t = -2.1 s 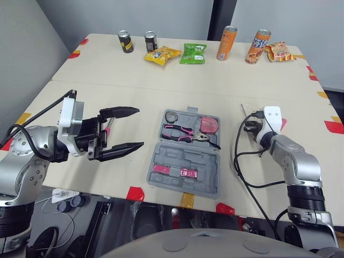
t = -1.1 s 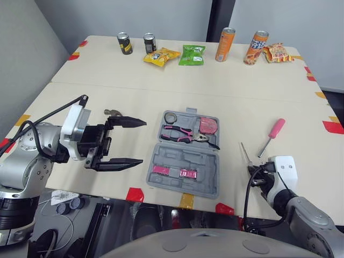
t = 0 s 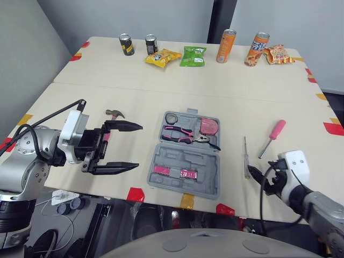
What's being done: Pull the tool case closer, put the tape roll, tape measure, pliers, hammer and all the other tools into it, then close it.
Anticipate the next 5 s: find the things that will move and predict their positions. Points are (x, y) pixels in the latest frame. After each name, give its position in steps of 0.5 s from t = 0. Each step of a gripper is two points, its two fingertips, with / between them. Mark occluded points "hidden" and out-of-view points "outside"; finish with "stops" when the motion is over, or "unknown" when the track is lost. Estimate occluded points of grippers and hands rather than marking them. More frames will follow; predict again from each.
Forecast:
clear tester screwdriver: (246, 158) (245, 157) (243, 155) (242, 154) (240, 153) (248, 144) (256, 151) (251, 154) (246, 154) (243, 153) (241, 150)
left gripper: (143, 128)/(139, 164) (142, 130)/(139, 167) (142, 131)/(139, 169) (141, 133)/(138, 171) (141, 132)/(139, 170) (141, 131)/(140, 169) (145, 130)/(144, 168) (147, 130)/(145, 169) (147, 129)/(144, 168) stops
right gripper: (248, 166)/(270, 162) (242, 160)/(264, 163) (237, 155)/(259, 163) (232, 150)/(253, 164) (235, 152)/(245, 157) (242, 144)/(247, 148) (253, 154)/(255, 151) (248, 156)/(252, 153) (243, 154)/(248, 152) (237, 154)/(248, 150) (230, 155)/(249, 148)

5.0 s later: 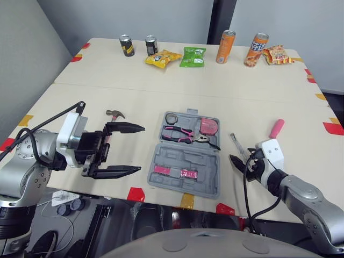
clear tester screwdriver: (241, 150) (240, 150) (238, 148) (209, 147) (186, 152) (185, 153) (181, 153) (180, 152) (180, 151) stops
left gripper: (145, 129)/(141, 168) (144, 129)/(140, 167) (138, 127)/(135, 164) (124, 128)/(123, 161) (117, 131)/(116, 163) stops
right gripper: (230, 155)/(249, 148) (234, 150)/(243, 147) (234, 149)/(239, 146) (207, 149)/(210, 144) (183, 153)/(185, 149) (179, 154)/(181, 150) (175, 154)/(176, 150) (175, 152)/(176, 147) (175, 149)/(176, 145) (175, 146)/(176, 142) (174, 148)/(175, 145)

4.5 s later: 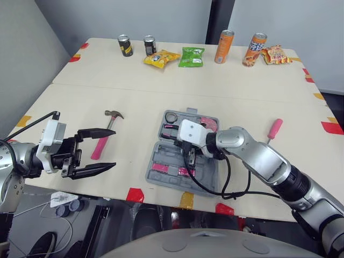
left gripper: (116, 132)/(116, 163) (116, 132)/(116, 163) (116, 132)/(117, 163) (116, 132)/(117, 163) (116, 133)/(116, 164) (115, 134)/(116, 164) (115, 134)/(116, 165) (101, 124)/(109, 148) (49, 136)/(68, 142) (54, 135)/(73, 140) (58, 134)/(77, 137)
right gripper: (175, 146)/(176, 142) (174, 148)/(175, 145) (173, 150)/(174, 148) (172, 151)/(173, 149) (172, 151)/(173, 149) (172, 152)/(173, 149) (173, 152)/(174, 150) (189, 133)/(190, 131) (279, 146)/(285, 142) (272, 145)/(283, 136) (266, 143)/(280, 129)

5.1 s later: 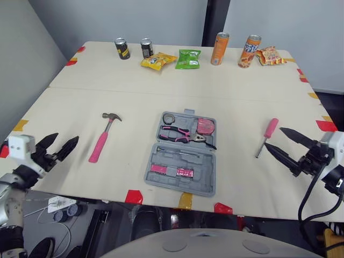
pink-handled hammer: (102, 138) (103, 138) (106, 136) (109, 135) (110, 134) (110, 134) (110, 134) (111, 133) (130, 137) (150, 140) (170, 146)
pink-handled screwdriver: (267, 137) (268, 138) (273, 140) (276, 142) stops
left gripper: (59, 133)/(78, 137) (84, 126)/(104, 126) (100, 121)/(120, 121) (107, 119)/(122, 120) (109, 118)/(122, 119) (110, 117)/(122, 119) (112, 117)/(122, 118) (115, 117)/(120, 118) (142, 127)/(145, 129) (169, 137)/(169, 140) (195, 149)/(193, 152)
right gripper: (264, 143)/(279, 128) (234, 144)/(241, 117) (224, 139)/(228, 109) (224, 141)/(227, 111) (225, 142)/(228, 112) (225, 143)/(229, 113) (226, 143)/(230, 114) (226, 142)/(230, 114) (232, 151)/(235, 120) (238, 159)/(240, 127) (245, 166)/(247, 134)

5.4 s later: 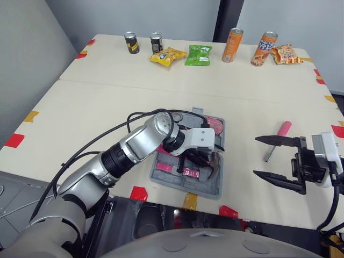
pink-handled screwdriver: (278, 141) (278, 141) (281, 142) (281, 142) (281, 142) (279, 141) (277, 140) (276, 140) (275, 139) (272, 138) (270, 136)
left gripper: (211, 162)/(209, 166) (212, 167)/(210, 170) (214, 166)/(212, 171) (215, 160)/(213, 168) (208, 148)/(207, 162) (200, 152)/(199, 157) (179, 144)/(179, 146) (155, 131)/(156, 134) (131, 118)/(134, 123) (118, 121)/(126, 131) (106, 124)/(119, 140)
right gripper: (253, 171)/(255, 139) (264, 182)/(263, 149) (265, 182)/(264, 149) (264, 182)/(264, 149) (263, 181)/(264, 148) (263, 178)/(263, 146) (264, 172)/(268, 144) (266, 165)/(274, 142) (269, 159)/(281, 139) (272, 150)/(289, 137) (276, 142)/(298, 135)

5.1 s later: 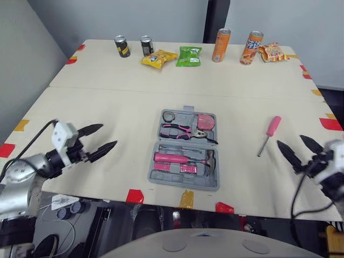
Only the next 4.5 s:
pink-handled screwdriver: (269, 135) (271, 136) (271, 136) (271, 136) (276, 134) (265, 132) (228, 150) (205, 166) (193, 174) (186, 177)
left gripper: (103, 125)/(117, 141) (140, 111)/(145, 137) (151, 115)/(150, 147) (155, 115)/(153, 149) (154, 113)/(152, 147) (153, 117)/(148, 153) (147, 129)/(138, 164) (136, 145)/(125, 182) (129, 152)/(118, 189) (127, 152)/(116, 189)
right gripper: (277, 140)/(300, 135) (258, 124)/(283, 125) (257, 127)/(280, 129) (266, 130)/(276, 131) (273, 132)/(279, 131) (258, 132)/(265, 129) (219, 154)/(222, 146) (199, 169)/(201, 162) (188, 177)/(189, 171) (181, 179)/(183, 173)

